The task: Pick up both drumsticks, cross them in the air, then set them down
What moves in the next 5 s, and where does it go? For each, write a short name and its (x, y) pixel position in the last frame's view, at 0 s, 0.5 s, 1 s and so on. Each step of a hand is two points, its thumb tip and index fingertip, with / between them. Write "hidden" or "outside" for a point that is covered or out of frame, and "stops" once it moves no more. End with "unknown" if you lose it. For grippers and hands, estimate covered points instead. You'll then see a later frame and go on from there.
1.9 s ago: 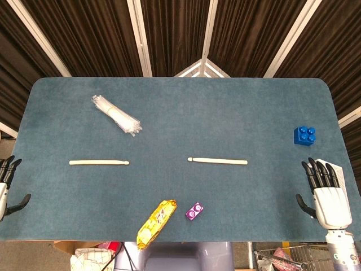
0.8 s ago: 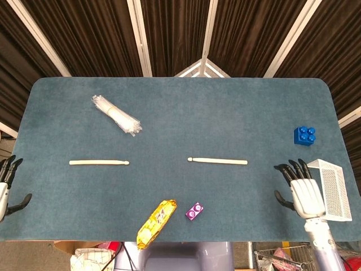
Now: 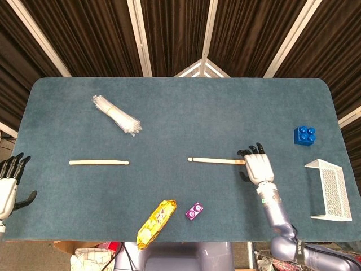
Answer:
wooden drumstick: (218, 161) (218, 161) (218, 162) (218, 163) (217, 164) (217, 164) (216, 164) (211, 163) (217, 152) (236, 133) (246, 125)
left robot hand: (36, 191)/(30, 157) (35, 191)/(29, 157) (35, 191)/(30, 157) (36, 191)/(30, 157) (37, 191)/(31, 157) (37, 191)/(31, 157) (36, 191)/(30, 157) (37, 191)/(32, 157) (45, 188)/(42, 157) (63, 182)/(64, 158) (80, 176)/(82, 156)
right robot hand: (240, 172)/(237, 154) (231, 172)/(228, 156) (230, 170)/(227, 157) (228, 168)/(226, 159) (227, 169)/(226, 161) (227, 169)/(225, 161) (225, 170)/(223, 162) (220, 169)/(219, 162) (224, 159)/(225, 152) (241, 141)/(243, 134) (249, 134)/(252, 126)

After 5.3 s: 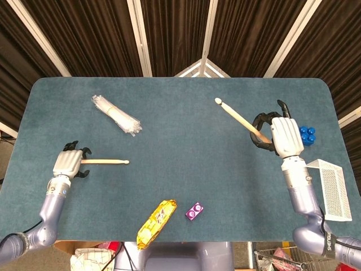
wooden drumstick: (248, 125) (249, 126) (249, 126) (250, 127) (250, 128) (251, 129) (251, 130) (252, 130) (252, 127) (250, 123) (240, 115)
wooden drumstick: (99, 161) (99, 162) (99, 162) (100, 165) (100, 168) (99, 170) (98, 171) (98, 171) (98, 167) (102, 155) (110, 143)
left robot hand: (89, 171)/(90, 153) (90, 170)/(92, 154) (90, 172)/(92, 157) (90, 170)/(92, 161) (91, 171)/(92, 164) (90, 173)/(92, 167) (90, 175)/(92, 169) (91, 176)/(92, 169) (92, 172)/(93, 166) (98, 161)/(98, 154) (110, 148)/(109, 141)
right robot hand: (251, 133)/(254, 126) (252, 134)/(255, 127) (253, 135)/(256, 128) (253, 136)/(256, 128) (254, 136)/(257, 129) (254, 137)/(257, 130) (254, 138)/(257, 130) (255, 137)/(258, 130) (255, 136)/(258, 128) (253, 131)/(256, 124) (244, 124)/(246, 116)

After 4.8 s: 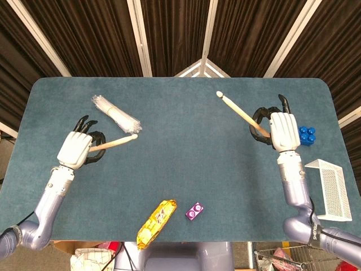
wooden drumstick: (248, 119) (228, 111) (204, 118) (194, 127) (187, 132) (187, 132) (206, 134) (221, 147) (217, 159) (215, 161) (214, 160)
wooden drumstick: (105, 146) (118, 140) (141, 141) (150, 143) (163, 146) (161, 146) (137, 151) (117, 163) (114, 168) stops
left robot hand: (104, 150)/(103, 144) (119, 144)/(117, 137) (140, 145)/(139, 138) (149, 147)/(147, 141) (161, 150)/(159, 143) (159, 150)/(158, 143) (134, 155)/(133, 148) (111, 166)/(113, 159) (108, 171)/(111, 164) (107, 170)/(110, 162) (101, 170)/(108, 153)
right robot hand: (251, 127)/(254, 119) (233, 119)/(235, 111) (212, 126)/(214, 118) (203, 133)/(204, 125) (197, 137)/(197, 129) (197, 138)/(197, 129) (215, 140)/(215, 132) (230, 152)/(228, 143) (228, 163)/(223, 153) (225, 164)/(220, 154) (225, 164)/(220, 154)

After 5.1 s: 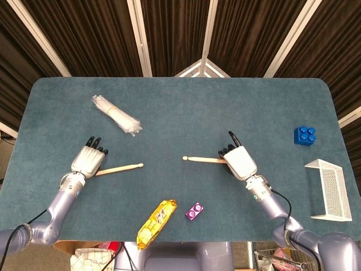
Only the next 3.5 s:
left robot hand: (99, 170)/(107, 151) (91, 168)/(101, 135) (79, 163)/(87, 125) (75, 162)/(82, 124) (70, 168)/(77, 129) (56, 182)/(62, 143) (42, 195)/(42, 154) (39, 202)/(36, 161)
right robot hand: (225, 164)/(219, 154) (222, 164)/(217, 153) (224, 164)/(219, 152) (226, 165)/(221, 151) (232, 166)/(226, 144) (247, 163)/(248, 132) (272, 172)/(279, 137) (290, 192)/(297, 155)

